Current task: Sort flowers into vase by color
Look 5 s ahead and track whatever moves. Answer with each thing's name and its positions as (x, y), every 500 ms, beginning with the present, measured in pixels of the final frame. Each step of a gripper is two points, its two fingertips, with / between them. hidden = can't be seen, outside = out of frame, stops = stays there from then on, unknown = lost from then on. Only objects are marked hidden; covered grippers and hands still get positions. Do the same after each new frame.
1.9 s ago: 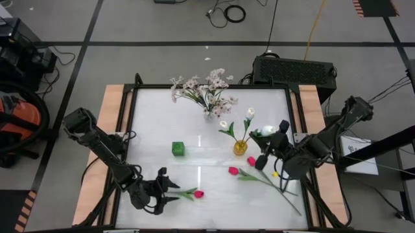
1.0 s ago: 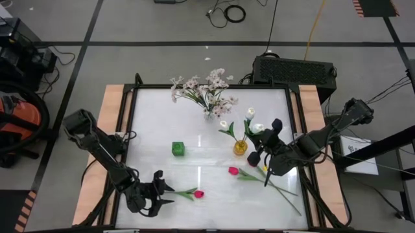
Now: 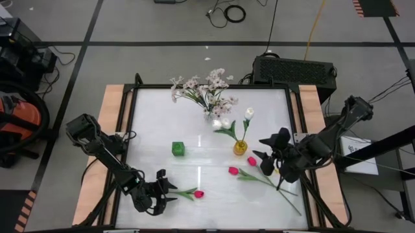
red tulip: (182, 194) (182, 194) (182, 194) (182, 194) (180, 178) (178, 163) (170, 137) (177, 123) (183, 122) (186, 124) (187, 126)
robot's left gripper: (177, 188)/(177, 199) (179, 186)/(179, 195) (180, 186)/(179, 196) (181, 187)/(180, 196) (181, 188)/(181, 190) (185, 174)/(185, 175) (176, 138)/(176, 139) (179, 121)/(179, 122) (187, 120)/(187, 121) (191, 122)/(191, 123) (192, 122)/(194, 129)
robot's right gripper: (253, 151)/(259, 141) (259, 155)/(263, 145) (254, 168)/(258, 160) (251, 172)/(254, 165) (250, 173)/(253, 165) (251, 170)/(254, 162) (247, 167)/(251, 159) (247, 167)/(251, 160) (247, 167)/(251, 159) (247, 167)/(250, 159) (246, 173)/(249, 165)

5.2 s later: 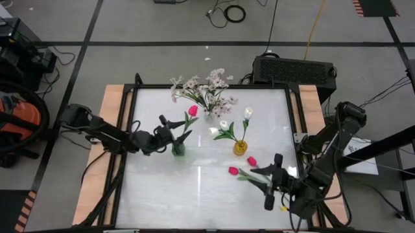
red tulip: (257, 180) (257, 180) (257, 180) (257, 180) (257, 180) (253, 180) (234, 178) (218, 177) (208, 177) (206, 176) (194, 170)
robot's left gripper: (188, 122)/(192, 131) (175, 128)/(180, 139) (166, 138)/(168, 150) (161, 155)/(159, 168) (160, 163)/(158, 175) (161, 165)/(159, 178) (163, 170)/(160, 183) (182, 171)/(180, 185) (203, 169)/(203, 184) (209, 171)/(209, 183) (208, 176)/(208, 177)
robot's right gripper: (248, 179)/(251, 171) (260, 195)/(260, 186) (267, 191)/(270, 185) (263, 186)/(266, 180) (259, 182)/(261, 176) (257, 182)/(257, 182) (234, 178)/(234, 178) (209, 173)/(209, 173) (202, 174)/(202, 174) (202, 173)/(202, 173) (202, 175)/(203, 170)

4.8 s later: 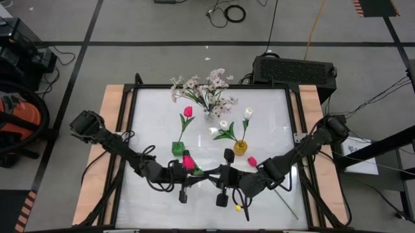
red tulip: (206, 175) (177, 162) (154, 140) (151, 133) (152, 130) (153, 130) (153, 131) (154, 131) (154, 131) (155, 128) (157, 123)
robot's left gripper: (209, 175)/(209, 178) (194, 170)/(194, 171) (168, 143)/(168, 143) (161, 136)/(161, 136) (162, 132)/(162, 133) (165, 131)/(166, 136) (165, 133)/(168, 144) (161, 140)/(163, 151) (160, 132)/(163, 141) (163, 136)/(163, 136) (167, 136)/(168, 137)
robot's right gripper: (202, 173)/(202, 172) (206, 177)/(209, 167) (209, 181)/(212, 168) (209, 181)/(213, 169) (209, 180)/(212, 168) (209, 181)/(212, 168) (222, 187)/(225, 175) (249, 186)/(253, 176) (259, 194)/(264, 186) (265, 199)/(269, 190) (264, 201)/(269, 193)

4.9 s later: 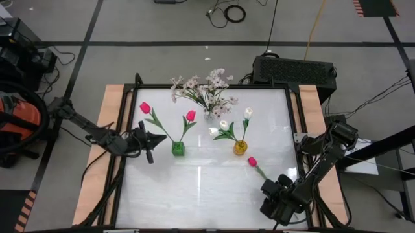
red tulip: (271, 185) (271, 185) (271, 185) (271, 185) (271, 185) (271, 185) (271, 184) (272, 184) (271, 184) (271, 184) (258, 181)
robot's left gripper: (166, 136)/(167, 136) (166, 138)/(166, 138) (164, 124)/(167, 130) (169, 130)/(169, 131) (168, 129)/(170, 136) (164, 130)/(167, 142) (160, 141)/(161, 153) (158, 151)/(158, 162) (157, 158)/(156, 169) (159, 163)/(157, 175) (161, 163)/(158, 176)
robot's right gripper: (265, 200)/(270, 191) (265, 206)/(270, 198) (265, 205)/(270, 196) (265, 204)/(270, 196) (263, 201)/(268, 194) (263, 186)/(269, 180) (265, 184)/(267, 182) (265, 188)/(265, 188) (271, 185)/(275, 182) (270, 184)/(273, 181) (264, 188)/(264, 188)

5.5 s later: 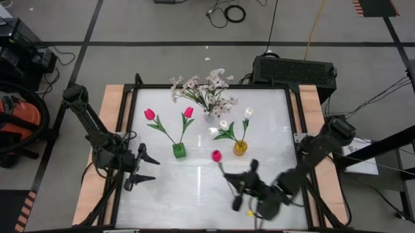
red tulip: (224, 173) (201, 163) (178, 153) (173, 146) (170, 143) (169, 142) (169, 142) (153, 134) (153, 130) stops
robot's left gripper: (160, 165)/(155, 179) (160, 162)/(157, 176) (161, 162)/(158, 176) (162, 163)/(160, 177) (162, 164)/(160, 177) (162, 164)/(160, 177) (162, 164)/(160, 177) (162, 164)/(160, 177) (161, 156)/(162, 169) (160, 139)/(162, 144) (163, 134)/(165, 138)
robot's right gripper: (226, 175)/(226, 175) (191, 150)/(191, 150) (174, 147)/(174, 147) (170, 139)/(170, 139) (169, 139)/(169, 139) (167, 138)/(167, 138) (168, 140)/(170, 137) (173, 144)/(179, 135) (182, 162)/(187, 151) (201, 174)/(204, 164) (221, 175)/(223, 166)

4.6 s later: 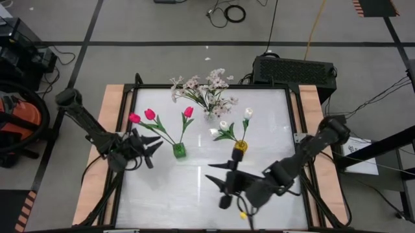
red tulip: (185, 126) (185, 126) (181, 124) (177, 124) stops
red tulip: (160, 127) (160, 127) (157, 131) (156, 137) stops
red tulip: (153, 130) (153, 131) (153, 143) (153, 148) (151, 144) (151, 144) (151, 144) (151, 143) (153, 141) stops
robot's left gripper: (161, 138)/(163, 142) (164, 134)/(166, 138) (165, 145)/(167, 150) (165, 149)/(165, 154) (157, 150)/(157, 155) (156, 143)/(157, 144) (162, 142)/(162, 143) (164, 139)/(164, 139) (167, 133)/(167, 133) (167, 134)/(167, 134) (163, 134)/(163, 134)
robot's right gripper: (206, 174)/(209, 165) (222, 174)/(225, 166) (226, 180)/(229, 172) (229, 179)/(231, 171) (236, 177)/(237, 172) (241, 182)/(241, 182) (250, 160)/(250, 159) (254, 156)/(254, 156) (252, 149)/(252, 149) stops

